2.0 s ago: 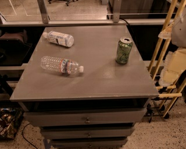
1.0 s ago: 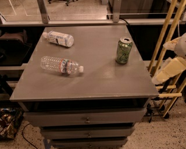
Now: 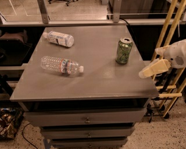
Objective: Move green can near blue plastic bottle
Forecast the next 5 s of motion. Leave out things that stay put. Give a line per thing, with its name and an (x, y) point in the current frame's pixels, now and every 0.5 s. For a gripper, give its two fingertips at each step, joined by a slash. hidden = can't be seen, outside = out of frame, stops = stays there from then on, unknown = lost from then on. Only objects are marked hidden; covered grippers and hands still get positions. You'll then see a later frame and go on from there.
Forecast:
green soda can: (124, 51) (124, 51) (124, 51) (124, 51) (124, 51) (123, 51) (120, 51) (119, 50) (117, 49) (105, 41) (92, 34)
robot gripper: (141, 75)/(156, 51) (134, 69)/(152, 45) (129, 64)/(147, 42) (123, 61)/(141, 40) (120, 59)/(137, 38) (119, 53)/(128, 41) (117, 51)/(123, 41) (116, 49)/(122, 40) (115, 48)/(121, 39) (102, 41)/(108, 32) (90, 33)/(94, 24)

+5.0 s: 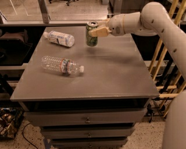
green soda can: (92, 34) (84, 24) (82, 24) (81, 25) (80, 29) (79, 32) (78, 34) (78, 34) (77, 34) stops
robot gripper: (90, 33)/(94, 24) (82, 24)/(87, 15) (79, 23)/(85, 14) (78, 24)/(83, 16) (77, 27)/(82, 20) (76, 29)/(81, 23) (76, 31)/(81, 25) (75, 32)/(81, 26) (74, 33)/(81, 26) (75, 35)/(84, 26) (82, 38)/(93, 26)

